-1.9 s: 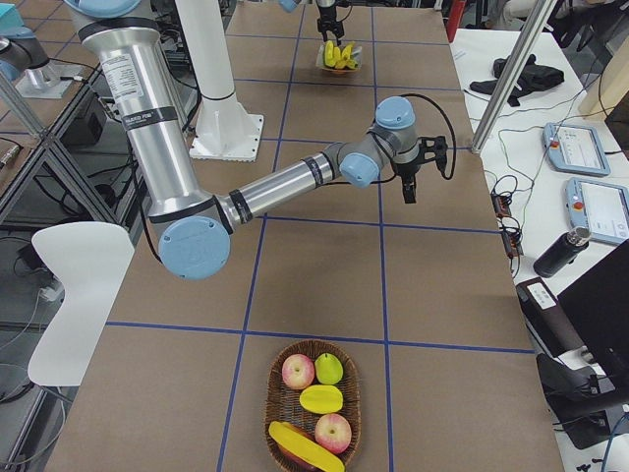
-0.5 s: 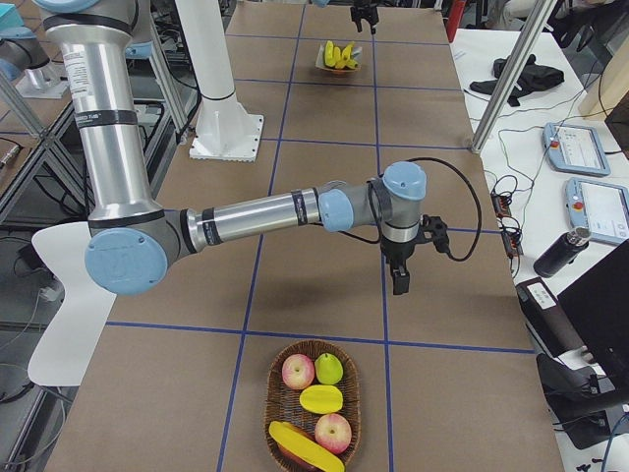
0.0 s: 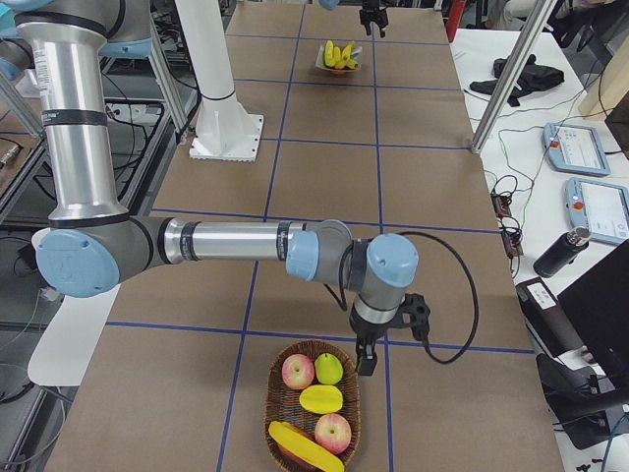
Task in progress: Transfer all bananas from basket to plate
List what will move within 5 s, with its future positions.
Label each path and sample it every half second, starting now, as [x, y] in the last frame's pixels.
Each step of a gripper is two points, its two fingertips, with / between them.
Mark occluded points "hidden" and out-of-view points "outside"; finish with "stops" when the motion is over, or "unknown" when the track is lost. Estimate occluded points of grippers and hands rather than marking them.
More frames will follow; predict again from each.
yellow banana: [306, 446] [306, 446] [306, 446] [306, 446] [306, 446] [306, 446] [306, 445] [307, 440] [310, 435] [349, 425] [389, 414]
robot's right gripper: [357, 331]/[360, 369] [314, 380]/[310, 422] [292, 417]/[287, 461] [292, 420]/[285, 464] [291, 421]/[283, 465] [292, 422]/[284, 465] [297, 420]/[290, 461] [299, 427]/[295, 452] [307, 423]/[304, 445] [305, 443]/[304, 465] [358, 432]/[360, 455]

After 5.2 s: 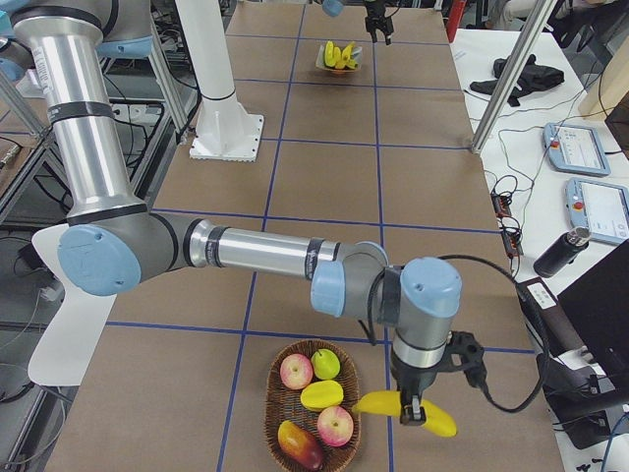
yellow banana: [406, 409] [415, 294] [421, 184] [400, 150] [379, 116] [368, 99] [364, 94] [360, 92] [357, 90] [354, 89] [352, 88]
robot's left gripper: [375, 43]/[387, 45] [378, 44]/[390, 46] [385, 50]/[398, 52] [385, 68]/[399, 65] [385, 74]/[401, 65] [369, 88]/[385, 80] [360, 91]/[377, 80] [356, 94]/[373, 83] [353, 96]/[370, 86] stops
robot's right gripper: [399, 401]/[403, 423] [448, 282]/[453, 297] [420, 178]/[424, 191] [388, 122]/[389, 134] [369, 100]/[369, 112] [360, 90]/[362, 102] [356, 87]/[358, 99] [353, 84]/[355, 96] [350, 83]/[352, 95] [345, 82]/[347, 94] [342, 80]/[345, 92]

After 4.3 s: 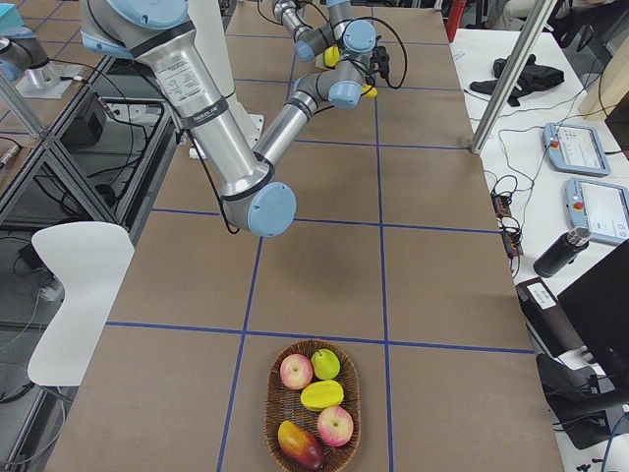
yellow banana: [355, 89] [353, 89] [351, 88] [350, 88] [349, 88] [349, 89] [349, 89] [353, 93] [358, 85] [365, 68] [371, 52]
robot's left gripper: [352, 97]/[369, 86] [352, 100]/[369, 90] [352, 100]/[369, 90] [351, 99]/[368, 89] [354, 98]/[365, 92] [356, 98]/[363, 94] [355, 98]/[363, 94] [357, 102]/[365, 99] [372, 104]/[379, 100] [388, 87]/[395, 85] [390, 60]/[396, 59]
robot's right gripper: [347, 83]/[349, 95] [343, 80]/[345, 92] [342, 80]/[344, 92] [342, 81]/[344, 93] [341, 83]/[344, 95] [341, 82]/[343, 95] [340, 75]/[344, 101] [343, 68]/[346, 95] [360, 73]/[361, 103] [399, 126]/[400, 153] [402, 176]/[410, 199]

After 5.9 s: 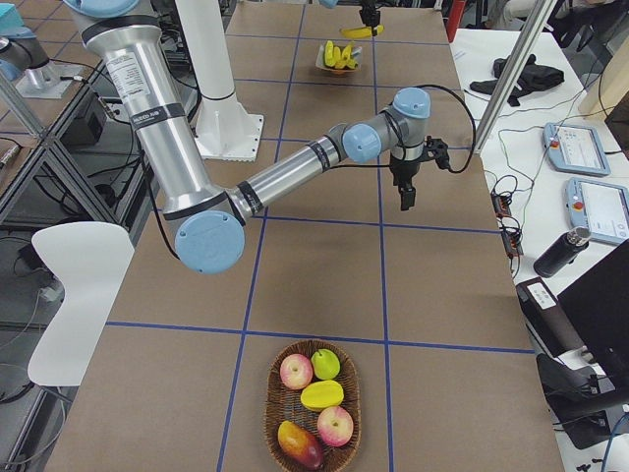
yellow banana: [362, 32] [355, 40] [349, 48] [346, 49] stops
robot's left gripper: [370, 34]/[374, 35] [367, 40]/[371, 41] [357, 52]/[361, 54] [352, 52]/[355, 55] [351, 50]/[356, 55] [351, 47]/[358, 53] [360, 31]/[367, 37] [374, 7]/[375, 16] outside/[372, 3] outside/[363, 0] outside/[360, 1]
robot's right gripper: [397, 186]/[404, 209] [396, 187]/[403, 210] [396, 189]/[403, 212] [396, 188]/[403, 211] [397, 189]/[404, 212] [397, 188]/[404, 212] [400, 197]/[407, 220] [406, 244]/[416, 271] [389, 294]/[396, 326] [374, 308]/[376, 343] [359, 309]/[356, 345]

